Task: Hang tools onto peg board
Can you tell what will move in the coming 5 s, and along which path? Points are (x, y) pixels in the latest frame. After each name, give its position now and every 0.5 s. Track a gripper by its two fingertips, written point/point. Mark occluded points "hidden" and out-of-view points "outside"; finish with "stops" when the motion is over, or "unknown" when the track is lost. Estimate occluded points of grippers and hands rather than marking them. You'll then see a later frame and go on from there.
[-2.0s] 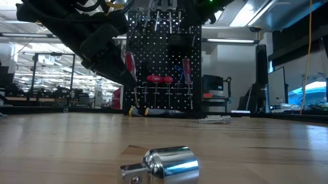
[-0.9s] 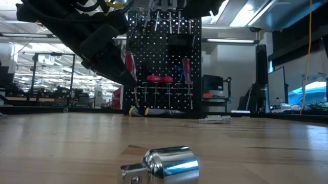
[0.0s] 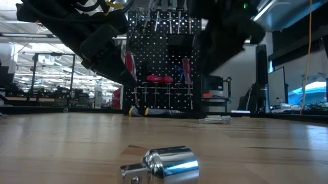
chrome extension bar: (212, 121) (212, 121) (210, 121) (209, 120) (202, 106) (177, 36) (174, 19) (179, 31) hidden hidden hidden
robot's right gripper: (203, 72)/(197, 71) (215, 101)/(210, 98) (220, 122)/(216, 120) (222, 131)/(220, 129) (207, 114)/(206, 113) (178, 41)/(178, 40) (173, 18)/(174, 18) (179, 27)/(181, 27) (184, 19)/(187, 18) (204, 29)/(201, 31) (219, 81)/(214, 80)

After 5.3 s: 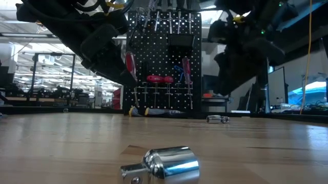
chrome socket: (214, 119) (214, 119) (213, 120) (201, 99) (189, 78) (182, 57) (181, 38) (181, 27) hidden hidden hidden
robot's right gripper: (222, 93)/(216, 92) (217, 110)/(213, 109) (217, 124)/(213, 122) (214, 123)/(213, 122) (204, 109)/(203, 108) (179, 44)/(179, 44) (179, 20)/(180, 20) (183, 31)/(186, 30) (189, 23)/(191, 23) (204, 43)/(201, 43) (213, 84)/(209, 83)

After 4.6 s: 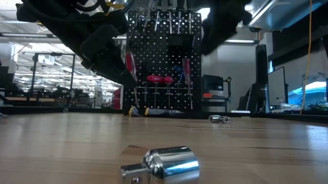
chrome socket: (215, 119) (215, 119) (215, 119) hidden hidden hidden hidden (214, 119) (210, 106) (203, 86) (184, 33)
robot's right gripper: (204, 53)/(200, 53) (214, 91)/(210, 89) (216, 115)/(211, 112) (214, 123)/(211, 121) (213, 123)/(210, 121) (215, 109)/(210, 107) (218, 117)/(212, 113) (216, 122)/(212, 119) (213, 121)/(211, 119) (203, 87)/(202, 86) (180, 22)/(181, 22)

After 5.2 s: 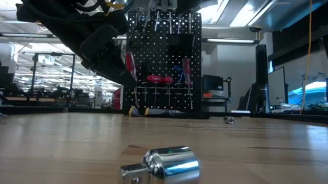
chrome socket: (176, 12) (181, 25) hidden hidden hidden hidden hidden hidden hidden hidden hidden
chrome socket: (229, 120) (229, 120) (229, 120) (229, 120) (229, 120) (229, 120) (229, 120) (229, 120) (230, 121) (224, 106) (208, 68)
robot's right gripper: (177, 13)/(178, 13) (182, 25)/(184, 24) (183, 23)/(187, 22) (195, 17)/(197, 22) (198, 21)/(197, 31) (225, 87)/(231, 87) (223, 105)/(232, 107) (223, 120)/(232, 121) (224, 127)/(232, 127) (227, 128)/(229, 128) (219, 114)/(222, 114)

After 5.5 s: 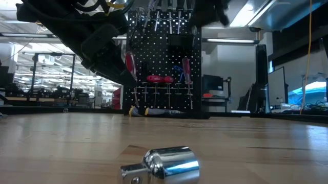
robot's left gripper: (133, 85)/(135, 85) (132, 85)/(135, 85) (133, 85)/(135, 85) (132, 85)/(135, 85) (125, 72)/(127, 71) (22, 83)/(20, 80) outside outside outside (3, 122)/outside (1, 123)/outside
robot's right gripper: (188, 33)/(190, 36) (180, 9)/(183, 11) (182, 19)/(185, 21) (179, 24)/(187, 27) outside/(202, 6) (229, 16)/(225, 30) (229, 28)/(225, 40) (228, 25)/(223, 37) stops

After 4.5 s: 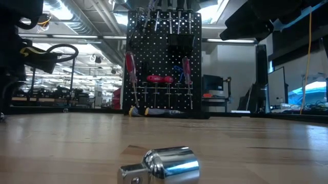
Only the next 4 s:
small chrome tool: (2, 117) (4, 117) (55, 85) (106, 53) (157, 21) hidden hidden hidden hidden
robot's left gripper: (3, 122)/outside (1, 123)/outside (7, 119)/(3, 120) (120, 48)/(121, 47) (162, 14)/(164, 13) (173, 17)/(175, 16) (179, 31)/(182, 30) (171, 19)/(176, 17) (110, 23)/(112, 20)

